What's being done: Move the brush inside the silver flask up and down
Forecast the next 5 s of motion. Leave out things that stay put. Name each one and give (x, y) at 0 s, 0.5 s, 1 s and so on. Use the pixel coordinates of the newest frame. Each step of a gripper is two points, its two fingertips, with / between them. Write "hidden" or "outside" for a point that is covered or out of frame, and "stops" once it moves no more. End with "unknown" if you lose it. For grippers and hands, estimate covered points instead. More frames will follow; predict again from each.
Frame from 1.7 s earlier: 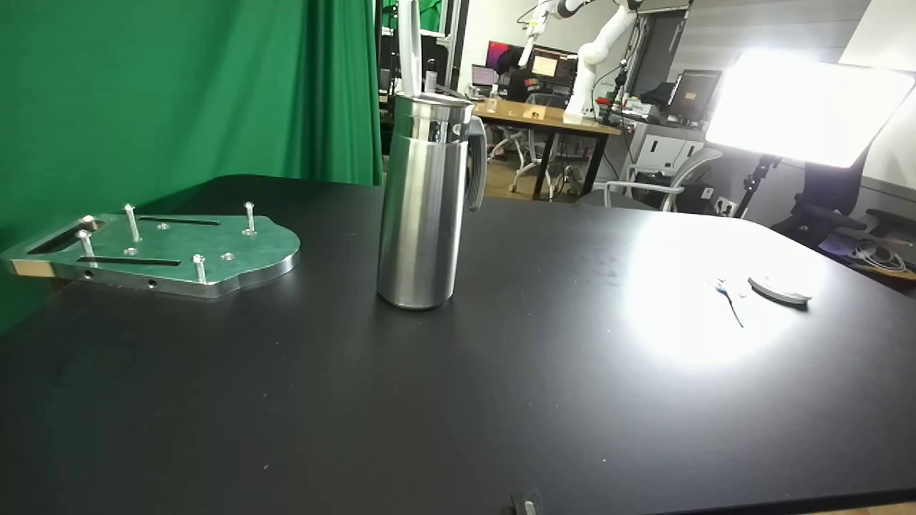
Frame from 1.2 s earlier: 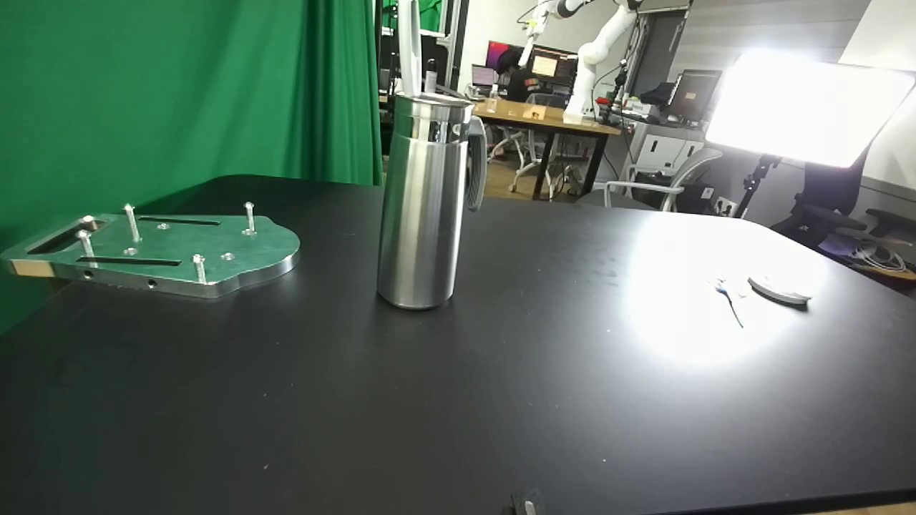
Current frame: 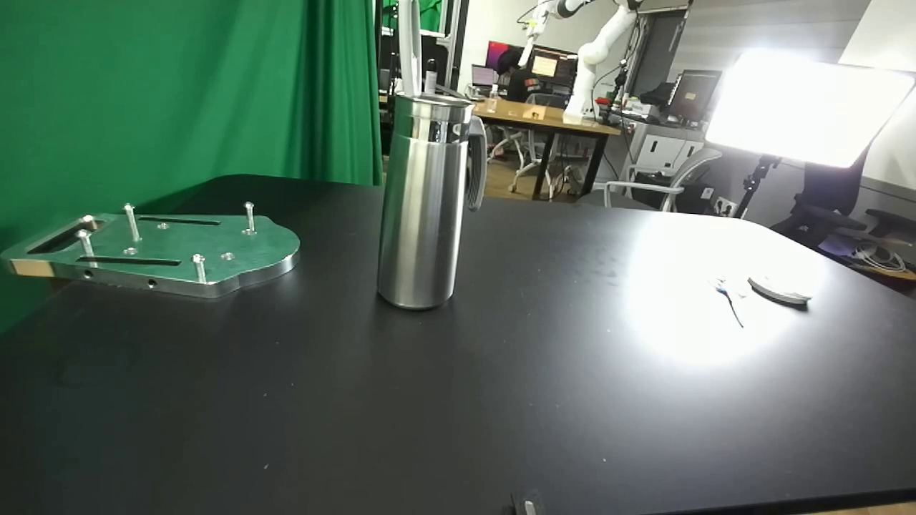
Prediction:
silver flask with handle: (425, 202) (425, 202) (425, 202) (425, 202) (425, 202) (426, 202) (433, 203) (443, 205) (454, 207) (462, 204) (463, 199)
white and grey bottle brush: (415, 143) (415, 143) (415, 143) (415, 143) (415, 143) (417, 143) (429, 140) (446, 131) (454, 101) (465, 58) (469, 45)
gripper: outside outside outside (384, 10)/(466, 3) (386, 29)/(461, 23) (396, 51)/(448, 47) (414, 61)/(440, 61) (436, 62)/(457, 61) (464, 47)/(471, 42) outside outside

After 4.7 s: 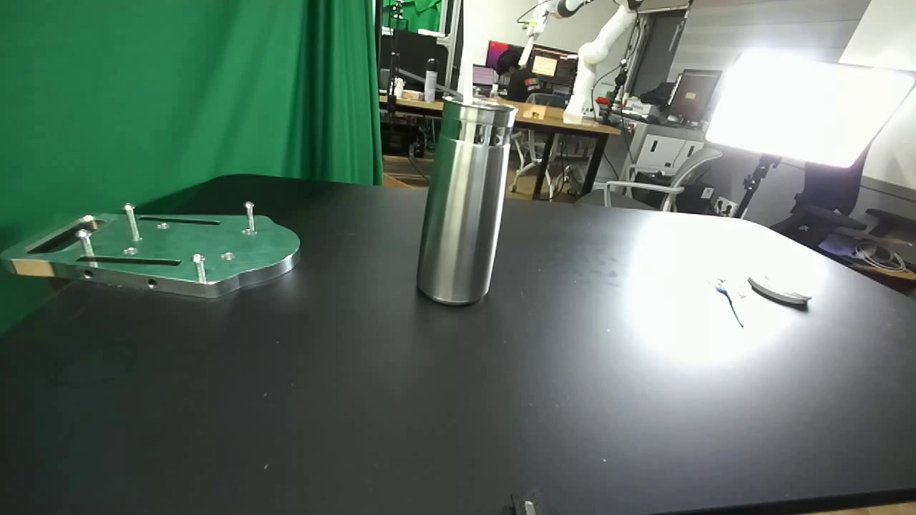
silver flask with handle: (465, 202) (463, 198) (460, 194) (462, 191) (479, 198) (491, 202) (493, 202) (494, 202) (498, 198) (503, 199) (487, 194)
white and grey bottle brush: (469, 43) (469, 46) (468, 49) (472, 59) (492, 94) (507, 107) (511, 74) (515, 42) (517, 20) (524, 22) (496, 52)

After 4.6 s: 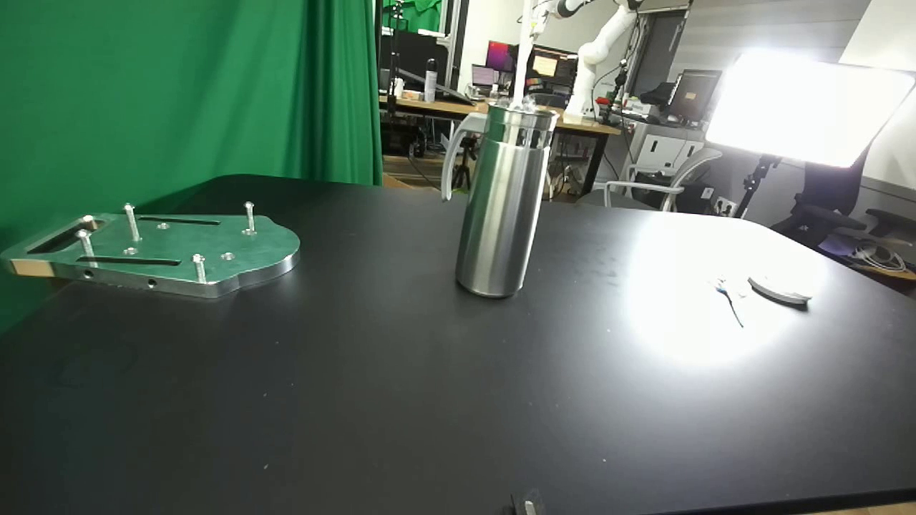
silver flask with handle: (504, 199) (482, 193) (462, 187) (480, 189) (497, 194) (504, 196) (511, 200) (518, 202) (523, 202) (529, 201) (534, 200)
white and grey bottle brush: (525, 24) (490, 59) (479, 83) (508, 85) (529, 89) (537, 106) (544, 123) (550, 119) (555, 98) (560, 68) (566, 38)
gripper: outside outside (499, 3)/(521, 6) (532, 12)/(553, 16) (554, 14)/(576, 18) (563, 30)/(585, 33) (565, 49)/(586, 52) (570, 44)/(591, 47) (574, 33)/(595, 36) outside outside

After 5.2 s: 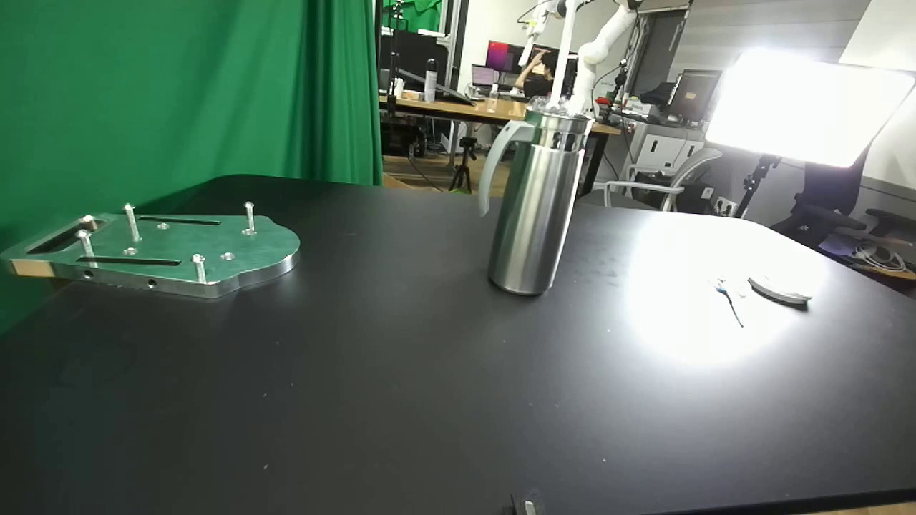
silver flask with handle: (537, 200) (529, 198) (525, 197) (528, 198) (526, 198) stops
white and grey bottle brush: (568, 26) (551, 64) (542, 92) (544, 106) (548, 89) (552, 48) (554, 28) (554, 42) (554, 67) (553, 90) (550, 117)
gripper: outside outside (569, 15)/(590, 18) (570, 32)/(592, 35) outside outside outside outside outside outside (578, 44)/(599, 46)

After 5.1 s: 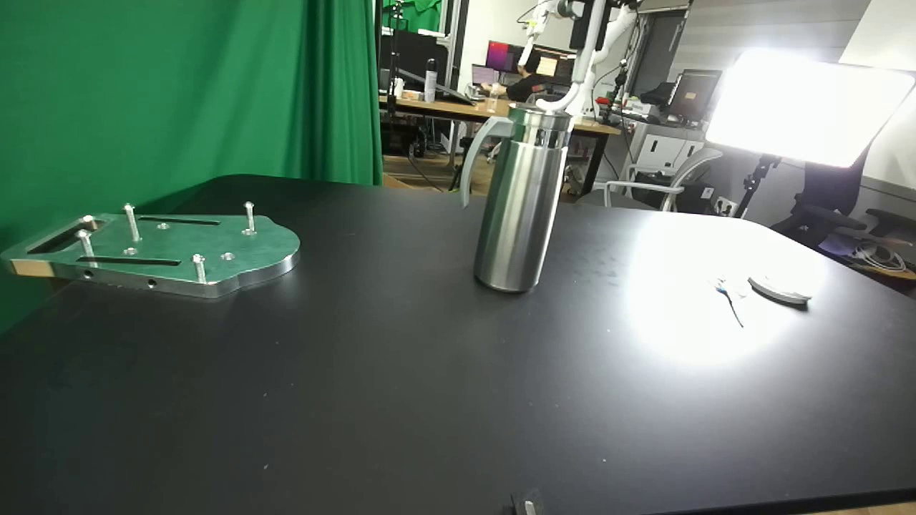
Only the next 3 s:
white and grey bottle brush: (550, 122) (551, 99) (552, 76) (556, 49) (561, 19) (558, 50) (546, 128)

